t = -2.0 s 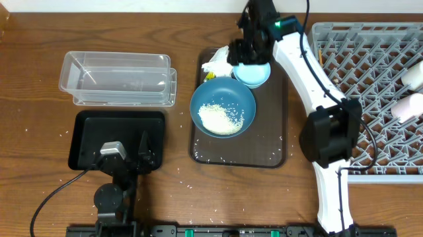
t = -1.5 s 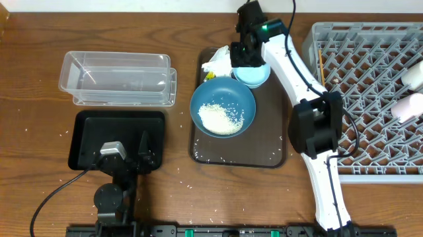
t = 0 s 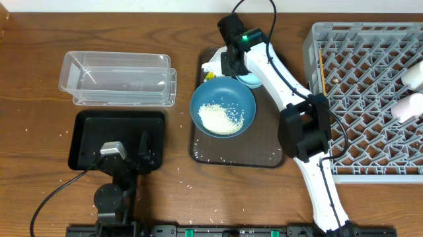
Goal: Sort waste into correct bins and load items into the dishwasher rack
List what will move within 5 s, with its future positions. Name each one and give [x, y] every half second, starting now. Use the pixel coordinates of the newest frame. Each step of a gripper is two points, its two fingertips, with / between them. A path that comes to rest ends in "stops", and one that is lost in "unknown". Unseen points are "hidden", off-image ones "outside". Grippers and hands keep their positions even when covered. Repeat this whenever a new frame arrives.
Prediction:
small light blue bowl: [252, 70] [253, 71] [311, 57] [369, 42] [364, 37] [360, 37] [363, 39] [367, 40] hidden hidden hidden
robot's right gripper: [235, 71]/[238, 71] [239, 72]/[239, 72] [295, 30]/[295, 30] [367, 29]/[367, 29] [372, 21]/[372, 21] [364, 27]/[364, 27] [375, 28]/[375, 28] [374, 27]/[374, 27] [389, 52]/[389, 52] outside outside

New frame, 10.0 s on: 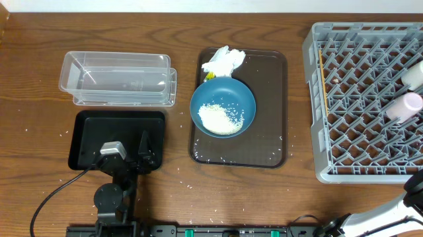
robot's right gripper: outside outside outside outside outside outside outside outside outside outside [417, 62]/[417, 62]

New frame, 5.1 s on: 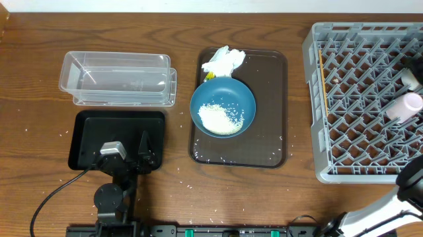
robot's left gripper: [115, 136]/[145, 133] [115, 136]/[145, 133] [115, 136]/[145, 133] [115, 136]/[145, 133] [126, 131]/[153, 131] [139, 120]/[164, 127] [168, 89]/[190, 89] [202, 97]/[232, 104] [236, 107]/[261, 120] [243, 114]/[263, 121] [248, 114]/[261, 118]
robot's right gripper: [406, 54]/[406, 54] [303, 38]/[326, 47] [250, 56]/[282, 55] [303, 45]/[336, 55] [325, 41]/[353, 59] stops

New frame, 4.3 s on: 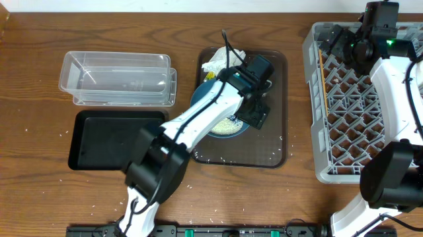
large dark blue bowl: [223, 107] [223, 107] [223, 107] [222, 107] [221, 106] [210, 102] [167, 99] [150, 104] [138, 114] [136, 116] [132, 117]
pile of white rice: [219, 119] [219, 119] [219, 119] [219, 119] [217, 118] [217, 114] hidden [147, 119] [132, 129] [129, 135] [125, 140]
robot's left gripper: [241, 112]/[262, 121] [244, 112]/[261, 118] [250, 114]/[260, 118] [251, 117]/[254, 118] [252, 121]/[253, 121] [247, 105]/[248, 105] [200, 91]/[201, 91] [176, 80]/[177, 80] [156, 89]/[157, 88] [147, 92]/[148, 91] [127, 92]/[128, 92]

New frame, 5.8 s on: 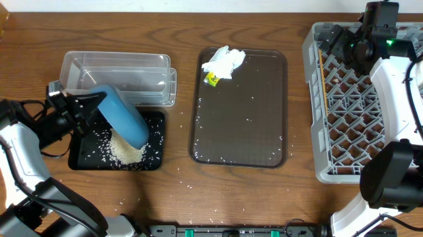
large dark blue bowl: [121, 117] [121, 117] [141, 112] [192, 97] [229, 105] [232, 116] [233, 121] [235, 123] stops
robot's left gripper: [105, 95]/[104, 95] [105, 98]/[105, 97] [111, 96]/[111, 95] [201, 80]/[202, 80] [263, 116]/[263, 117] [265, 124]/[266, 124] [262, 128]/[263, 129] [270, 128]/[274, 130] [243, 68]/[265, 76] [196, 36]/[217, 38] [211, 54]/[230, 58]

